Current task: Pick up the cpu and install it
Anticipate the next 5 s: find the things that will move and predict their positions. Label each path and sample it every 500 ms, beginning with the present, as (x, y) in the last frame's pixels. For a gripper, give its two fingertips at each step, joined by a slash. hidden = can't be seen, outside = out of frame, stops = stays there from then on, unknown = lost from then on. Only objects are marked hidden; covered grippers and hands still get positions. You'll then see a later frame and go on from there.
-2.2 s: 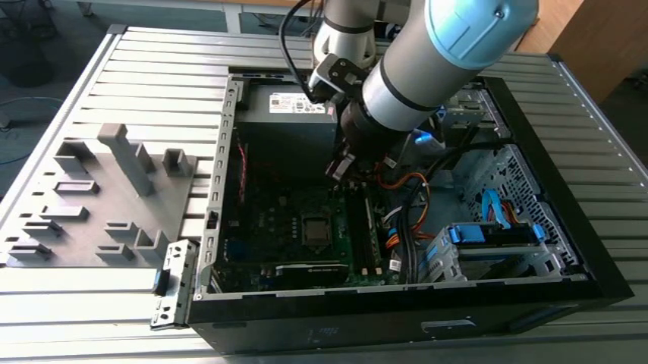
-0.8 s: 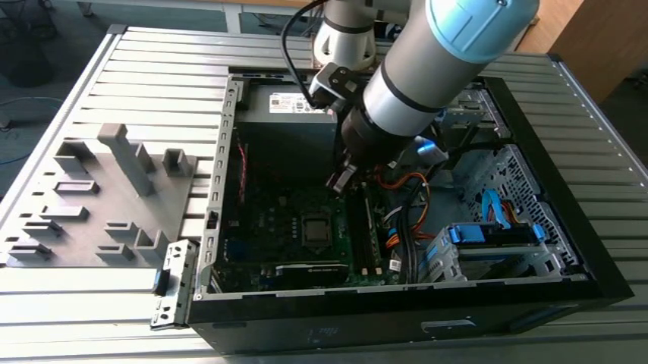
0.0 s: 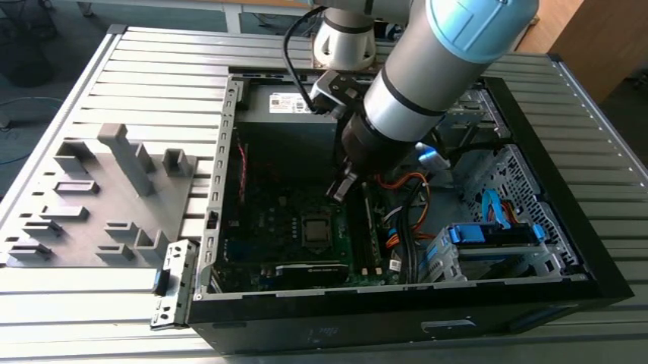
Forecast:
gripper: (333, 199)/(332, 200) (333, 208)/(332, 208) (333, 219)/(332, 219) (332, 221)/(332, 221) (331, 220)/(331, 220) (330, 218)/(330, 219) (331, 217)/(330, 218) (331, 217)/(331, 217) (332, 214)/(332, 214) stops

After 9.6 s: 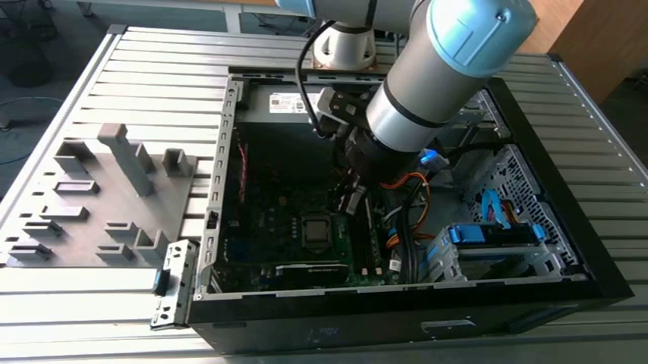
gripper: (336, 207)/(336, 208) (336, 209)/(335, 209) (335, 211)/(335, 211) (334, 217)/(334, 218) (334, 221)/(334, 221) (334, 225)/(334, 225) (333, 229)/(333, 229) (333, 232)/(333, 232) stops

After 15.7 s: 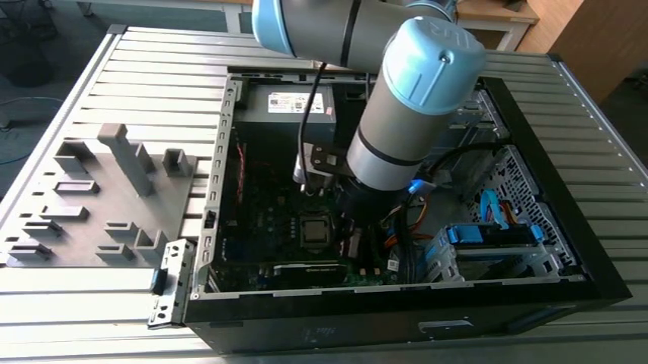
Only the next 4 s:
gripper: (337, 249)/(337, 250) (339, 249)/(339, 249) (338, 249)/(338, 250) (338, 248)/(338, 248) (338, 243)/(338, 244) (338, 238)/(338, 238) (339, 233)/(339, 233) (341, 226)/(341, 227) (342, 221)/(342, 221)

